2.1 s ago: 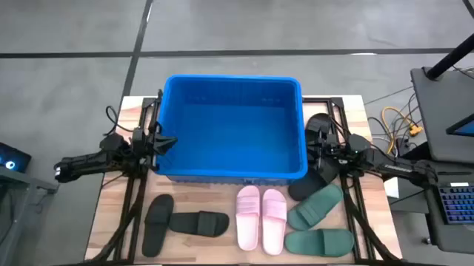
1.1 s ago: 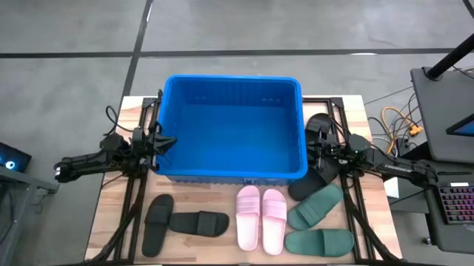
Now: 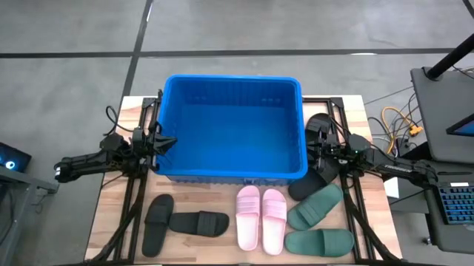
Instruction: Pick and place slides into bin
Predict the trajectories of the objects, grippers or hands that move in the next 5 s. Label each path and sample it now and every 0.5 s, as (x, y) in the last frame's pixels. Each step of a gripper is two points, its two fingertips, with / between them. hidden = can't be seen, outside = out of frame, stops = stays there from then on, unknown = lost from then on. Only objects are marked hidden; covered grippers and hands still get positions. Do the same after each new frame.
robot's left gripper: (176, 140)/(176, 140) (176, 140)/(176, 140) (176, 140)/(176, 140) (176, 140)/(176, 140) (176, 140)/(176, 140) (171, 135)/(171, 135) (165, 131)/(165, 131) (157, 123)/(157, 125) (157, 116)/(155, 122) (173, 110)/(172, 116) (170, 110)/(169, 116)
robot's right gripper: (299, 145)/(299, 145) (299, 145)/(299, 145) (299, 145)/(299, 145) (299, 145)/(299, 145) (299, 145)/(299, 145) (304, 133)/(304, 133) (320, 117)/(320, 117) (323, 110)/(324, 109) (317, 109)/(319, 104) (320, 106)/(324, 101) (321, 111)/(327, 107)

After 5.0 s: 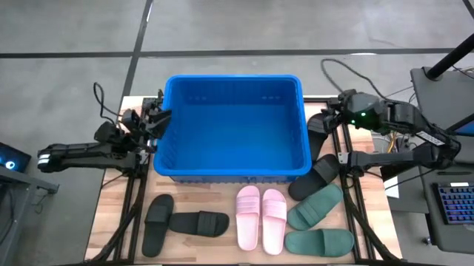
robot's right gripper: (321, 111)/(327, 107) (328, 124)/(334, 119) (330, 142)/(334, 135) (332, 142)/(336, 135) (331, 150)/(336, 144) (328, 159)/(333, 154) (329, 161)/(332, 156) (325, 172)/(328, 165) (330, 178)/(335, 173) (325, 184)/(333, 176) (320, 182)/(329, 175)

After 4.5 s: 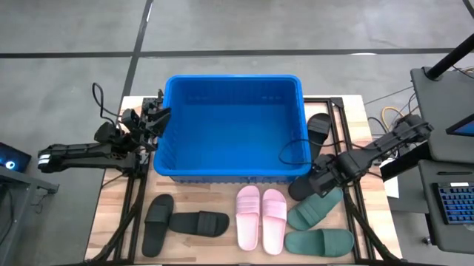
black slide sandal: (314, 178) (314, 178) (314, 179) (316, 178) (318, 177) (321, 176) (324, 174) (326, 179) (324, 179) (320, 174) (314, 156)
robot's right gripper: (325, 184)/(333, 176) (320, 182)/(329, 175) (321, 179)/(330, 172) (326, 177)/(331, 174) (334, 173)/(334, 173) (332, 172)/(332, 171) (332, 170)/(332, 170) (331, 172)/(331, 172) (337, 181)/(337, 181) (320, 165)/(320, 164) (314, 140)/(314, 140)

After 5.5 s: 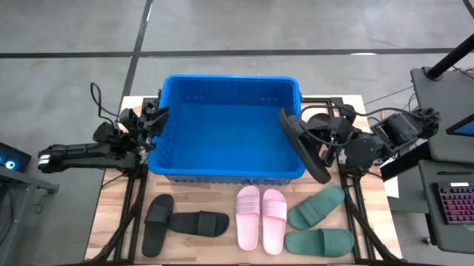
black slide sandal: (305, 146) (299, 136) (292, 127) (286, 120) (277, 117) (272, 117) (271, 119) (270, 120) (270, 122) stops
robot's right gripper: (311, 129)/(311, 129) (310, 120)/(310, 120) (304, 112)/(304, 112) (298, 106)/(299, 106) (288, 101)/(288, 100) (281, 102)/(281, 102) (280, 103)/(280, 103) (278, 105)/(278, 104) (277, 107)/(277, 107) stops

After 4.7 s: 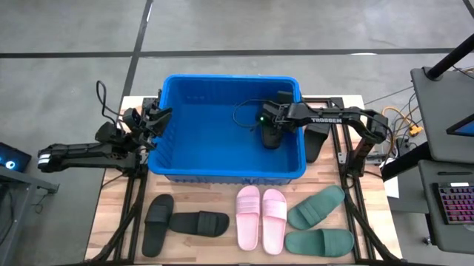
robot's left gripper: (174, 109)/(173, 114) (174, 108)/(173, 113) (174, 108)/(174, 113) (180, 109)/(180, 113) (180, 108)/(179, 113) (182, 109)/(182, 114) stops
robot's right gripper: (278, 109)/(278, 109) (275, 111)/(275, 111) (281, 112)/(281, 112) (280, 109)/(280, 109) (279, 110)/(279, 109) (280, 113)/(282, 108) (277, 119)/(279, 113) (279, 126)/(281, 119) (279, 126)/(281, 119) (276, 125)/(280, 118) (268, 109)/(273, 103)

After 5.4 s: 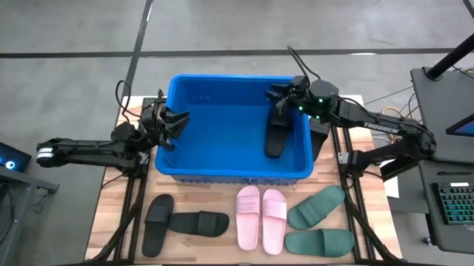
robot's right gripper: (265, 91)/(271, 86) (274, 91)/(279, 87) (295, 88)/(300, 86) (316, 99)/(323, 95) (323, 132)/(330, 123) (327, 138)/(330, 128) (327, 145)/(330, 134) (326, 147)/(327, 137) (322, 138)/(324, 128) (322, 137)/(324, 128) (319, 134)/(321, 124)

